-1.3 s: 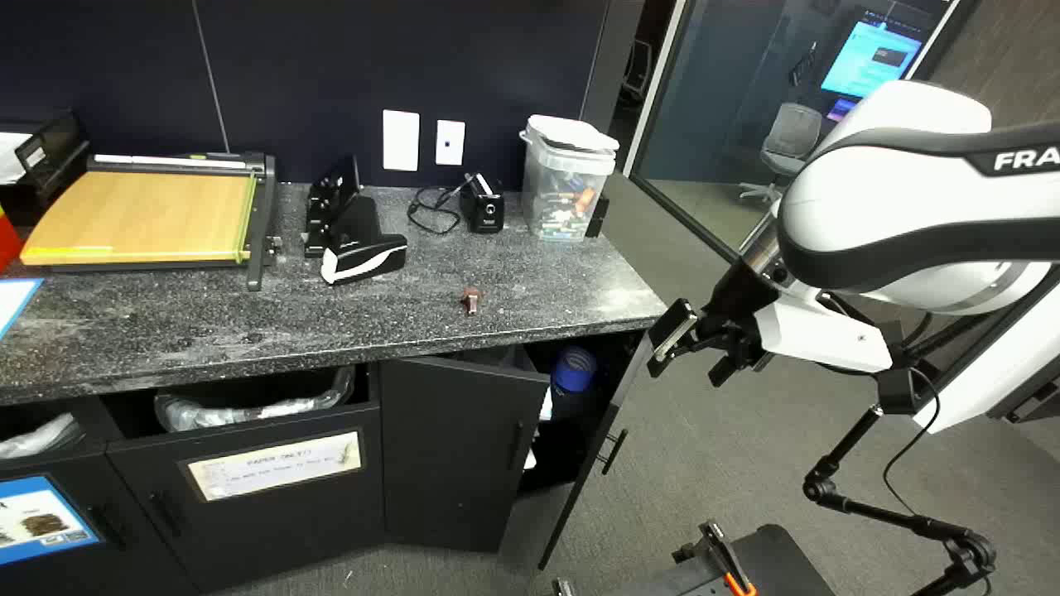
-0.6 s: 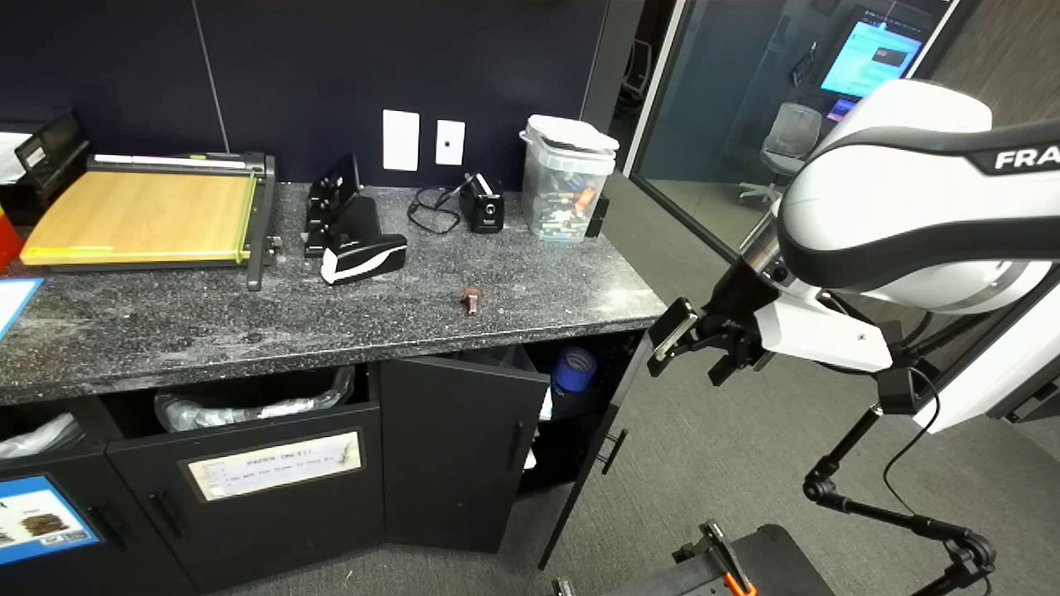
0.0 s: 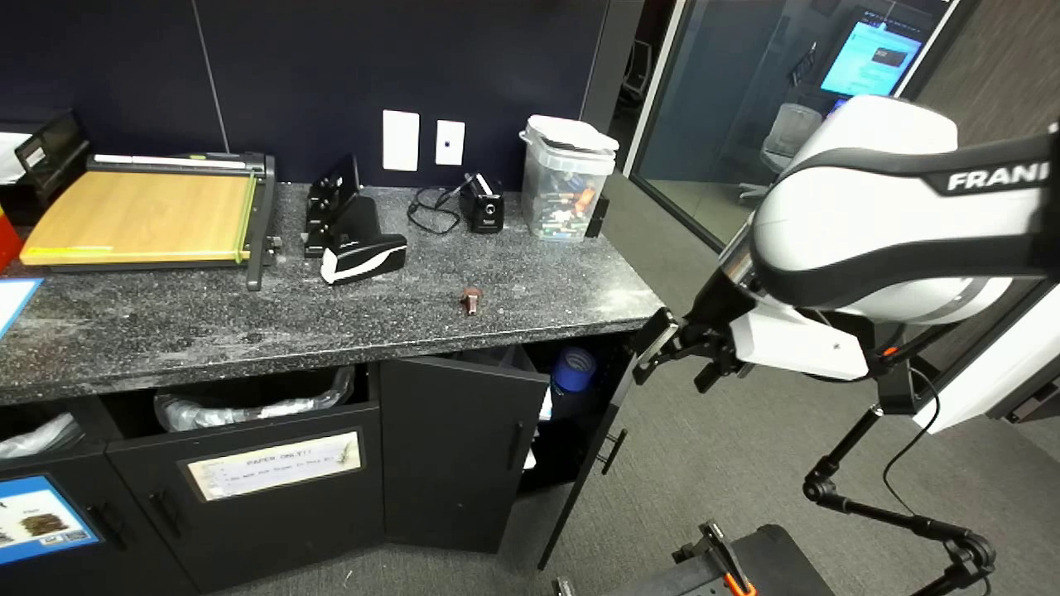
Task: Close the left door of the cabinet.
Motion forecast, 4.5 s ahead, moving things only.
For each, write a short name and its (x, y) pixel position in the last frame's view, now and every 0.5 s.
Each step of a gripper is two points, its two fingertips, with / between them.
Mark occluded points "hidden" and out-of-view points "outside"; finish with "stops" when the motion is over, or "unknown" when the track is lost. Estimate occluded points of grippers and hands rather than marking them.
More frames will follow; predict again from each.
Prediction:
gripper: (700, 385)/(643, 378) (603, 425)/(549, 419) (558, 454)/(510, 450) (534, 464)/(489, 461) (533, 447)/(490, 441) (522, 437)/(502, 434) (523, 427)/(517, 426) (521, 395)/(516, 394) (529, 397)/(514, 395) (527, 377)/(486, 381)

